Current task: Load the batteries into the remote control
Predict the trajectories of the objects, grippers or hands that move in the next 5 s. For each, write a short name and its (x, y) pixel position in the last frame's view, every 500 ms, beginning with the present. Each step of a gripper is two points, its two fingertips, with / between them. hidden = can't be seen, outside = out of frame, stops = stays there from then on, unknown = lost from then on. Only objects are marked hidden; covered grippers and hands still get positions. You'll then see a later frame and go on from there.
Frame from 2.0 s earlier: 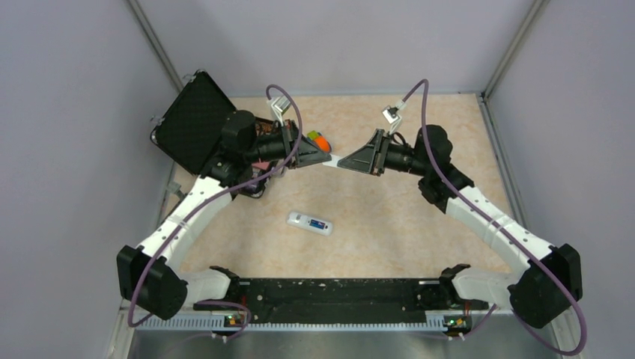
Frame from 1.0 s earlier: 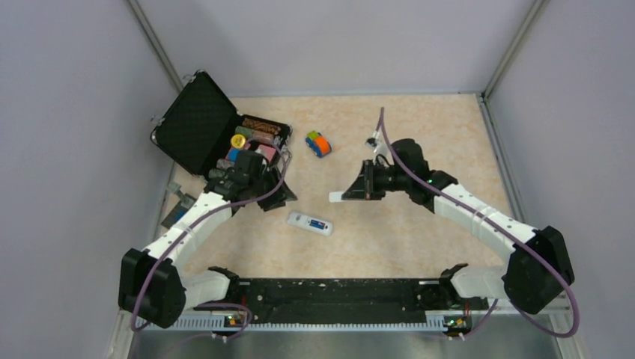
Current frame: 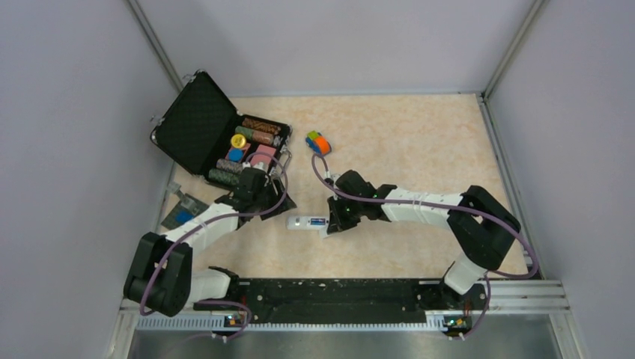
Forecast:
white battery cover: (326, 232) (323, 222) (318, 215) stops
robot's left gripper: (281, 212)/(295, 206) (280, 216)/(294, 210) (287, 218)/(298, 213) (286, 227)/(298, 221) (284, 228)/(297, 223) (284, 224)/(297, 220) (284, 223)/(297, 219) (287, 213)/(298, 209) (302, 209)/(307, 206) (309, 213)/(309, 213) (313, 218)/(313, 218)
robot's right gripper: (330, 231)/(330, 231) (325, 228)/(326, 228) (322, 215)/(322, 215) stops

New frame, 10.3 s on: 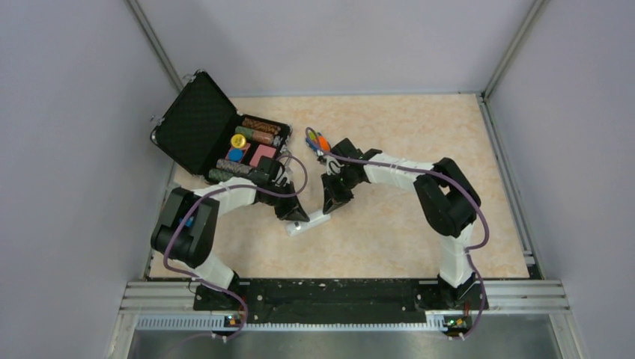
robot's left gripper: (308, 220)/(308, 220) (308, 220)/(308, 220) (308, 213)/(308, 213) (308, 211)/(309, 210) (309, 213)/(310, 212) (308, 212)/(309, 211) (298, 224)/(300, 223) (297, 244)/(298, 244) (287, 242)/(287, 242) (283, 232)/(285, 231) (278, 226)/(280, 224)
robot's right gripper: (323, 213)/(324, 213) (322, 210)/(323, 210) (323, 211)/(323, 211) (322, 210)/(322, 210) (321, 209)/(322, 209) (318, 204)/(321, 203) (322, 200)/(324, 199) (323, 209)/(324, 209) (326, 233)/(327, 232) (319, 214)/(333, 212) (312, 219)/(327, 219)

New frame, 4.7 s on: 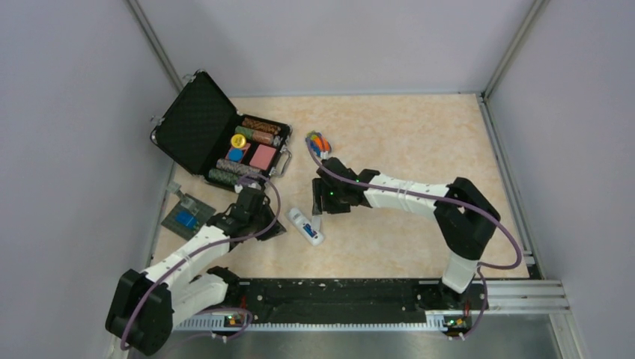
white battery cover: (317, 223) (317, 224) (319, 226) (335, 237) (341, 242) (341, 242) (340, 241) (331, 233) (326, 232) stops
robot's left gripper: (282, 231)/(284, 230) (276, 225)/(279, 223) (272, 227)/(275, 226) (271, 228)/(274, 226) (271, 228)/(274, 227) (270, 228)/(274, 226) (269, 227)/(274, 224) stops
robot's right gripper: (314, 213)/(330, 212) (313, 222)/(326, 221) (313, 223)/(319, 223) (326, 228)/(335, 225) (330, 228)/(338, 225) (344, 250)/(346, 249) (347, 249)/(347, 248) (337, 227)/(337, 227) (326, 222)/(335, 219) (327, 230)/(338, 226) (323, 229)/(332, 225)

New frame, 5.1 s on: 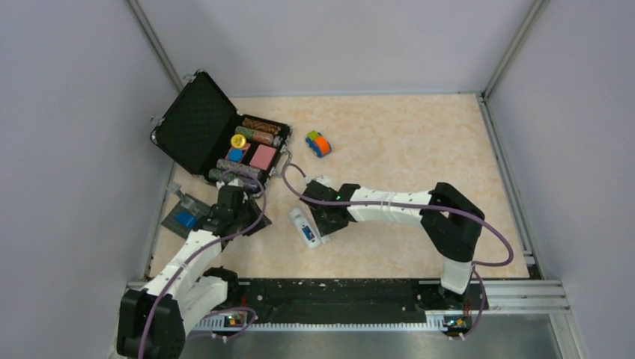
robot's left gripper: (265, 225)/(270, 222) (265, 224)/(270, 221) (264, 224)/(269, 221) (266, 223)/(271, 220) (282, 201)/(286, 198) (285, 192)/(288, 189) (283, 192)/(286, 189) (282, 195)/(285, 192) (266, 187)/(269, 184) (250, 185)/(253, 181) (249, 185)/(252, 181)
robot's right gripper: (324, 232)/(332, 228) (321, 238)/(332, 233) (321, 243)/(332, 237) (327, 240)/(332, 238) (314, 238)/(318, 235) (305, 264)/(308, 260) (308, 257)/(312, 253) (318, 253)/(321, 249) (314, 237)/(318, 232) stops

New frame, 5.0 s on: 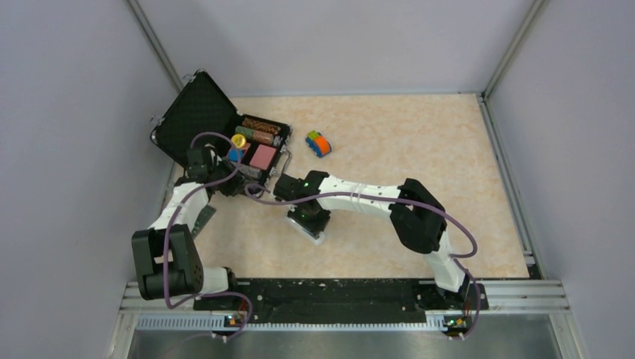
robot's left gripper: (249, 185)/(252, 181) (249, 185)/(252, 181) (249, 186)/(252, 182) (250, 187)/(253, 183) (262, 192)/(263, 190) (290, 213)/(291, 212) (300, 224)/(301, 223) (304, 225)/(305, 224) (306, 229)/(307, 228) stops

